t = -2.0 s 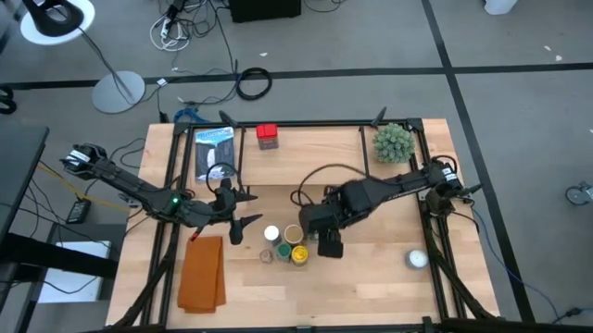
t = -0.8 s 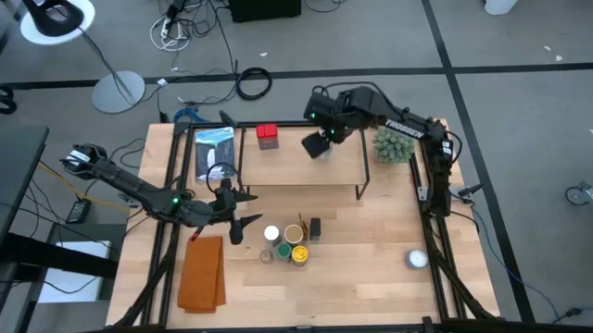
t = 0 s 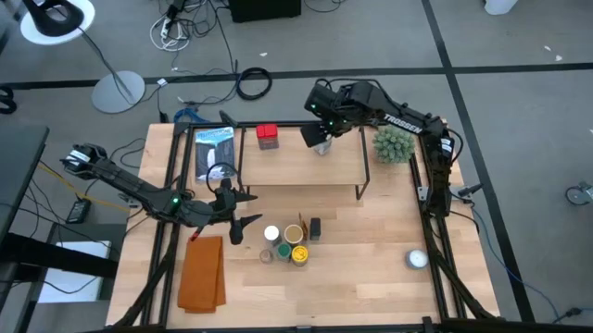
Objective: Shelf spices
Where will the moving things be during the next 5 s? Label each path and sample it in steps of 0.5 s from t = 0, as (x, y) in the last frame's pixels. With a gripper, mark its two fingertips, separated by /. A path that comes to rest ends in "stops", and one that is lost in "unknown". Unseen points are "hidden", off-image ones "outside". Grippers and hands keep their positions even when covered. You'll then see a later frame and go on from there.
robot's right gripper: (318, 138)/(331, 133) (317, 141)/(329, 135) (317, 132)/(329, 125) (340, 146)/(352, 135) (346, 176)/(348, 174) (334, 150)/(334, 150) (331, 138)/(331, 137) (326, 148)/(326, 148) (322, 159)/(322, 159) (314, 164)/(314, 164) (313, 159)/(313, 159)

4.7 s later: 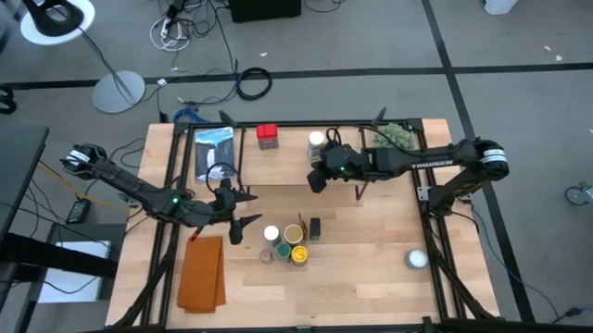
robot's right gripper: (313, 165)/(313, 165) (313, 158)/(313, 158) (313, 149)/(313, 149) (316, 152)/(316, 152) (316, 150)/(316, 150) (315, 158)/(315, 158) (324, 194)/(324, 194) (326, 213)/(326, 213) (332, 216)/(332, 216) (337, 225)/(337, 225) (339, 229)/(339, 228)

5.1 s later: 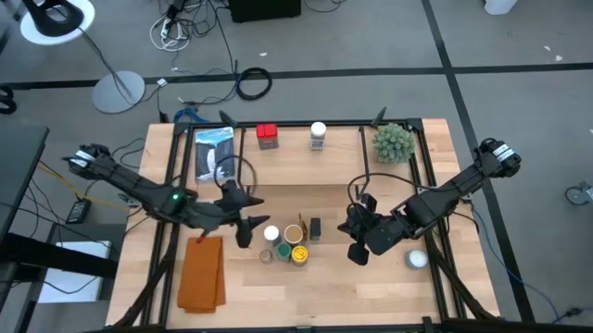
white-capped labeled spice bottle: (273, 238) hidden hidden hidden hidden hidden hidden hidden (277, 200) (290, 167) (308, 159)
robot's left gripper: (264, 201)/(270, 216) (270, 218)/(279, 232) (270, 224)/(279, 237) (268, 226)/(276, 239) (269, 230)/(277, 243) (270, 232)/(277, 243) (268, 231)/(274, 242) (265, 224)/(270, 235) (274, 194)/(278, 206) (285, 158)/(288, 170) (301, 154)/(303, 165)

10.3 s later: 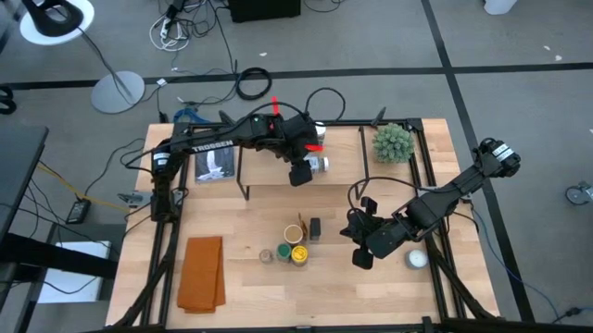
white-capped labeled spice bottle: (313, 165) (313, 165) (313, 165) (313, 165) (313, 165) (313, 166) (313, 166) (322, 166) (334, 164) (354, 160) (373, 174)
robot's left gripper: (307, 153)/(310, 166) (310, 156)/(314, 169) (311, 154)/(314, 171) (311, 147)/(316, 164) (305, 155)/(308, 172) (304, 158)/(307, 173) (305, 160)/(306, 171) (312, 161)/(314, 172) (325, 159)/(326, 171) (346, 154)/(346, 167) (365, 168)/(366, 183)
robot's right gripper: (341, 234)/(341, 233) (341, 234)/(342, 233) (341, 234)/(342, 233) (341, 234)/(341, 233) (341, 234)/(342, 233) (341, 234)/(342, 233) (341, 234)/(341, 233) (341, 234)/(342, 233) (348, 228)/(348, 228) (359, 233)/(359, 233) (386, 232)/(386, 232)

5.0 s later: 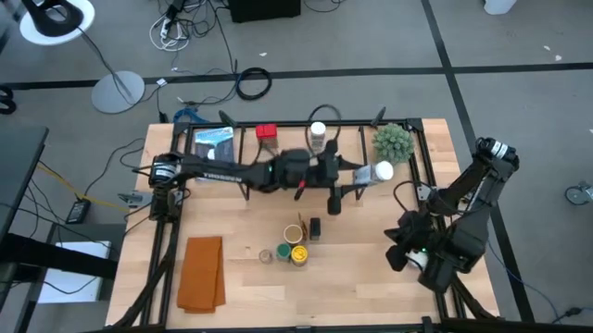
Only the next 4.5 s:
white-capped labeled spice bottle: (373, 174) (334, 175) (325, 174) (318, 174) (318, 174) (317, 175) (319, 177) (319, 176) (319, 176) (316, 171)
robot's left gripper: (365, 168)/(366, 183) (324, 172)/(332, 184) (310, 171)/(320, 180) (310, 173)/(320, 183) (309, 173)/(318, 182) (309, 173)/(318, 182) (311, 174)/(320, 184) (310, 174)/(319, 183) (310, 174)/(320, 184) (307, 169)/(318, 179)
robot's right gripper: (386, 232)/(386, 232) (377, 219)/(377, 219) (352, 201)/(352, 200) (343, 195)/(346, 192) (332, 198)/(340, 188) (339, 212)/(341, 202) (329, 202)/(332, 193) (325, 189)/(331, 180) (327, 186)/(335, 175) (322, 192)/(337, 171)

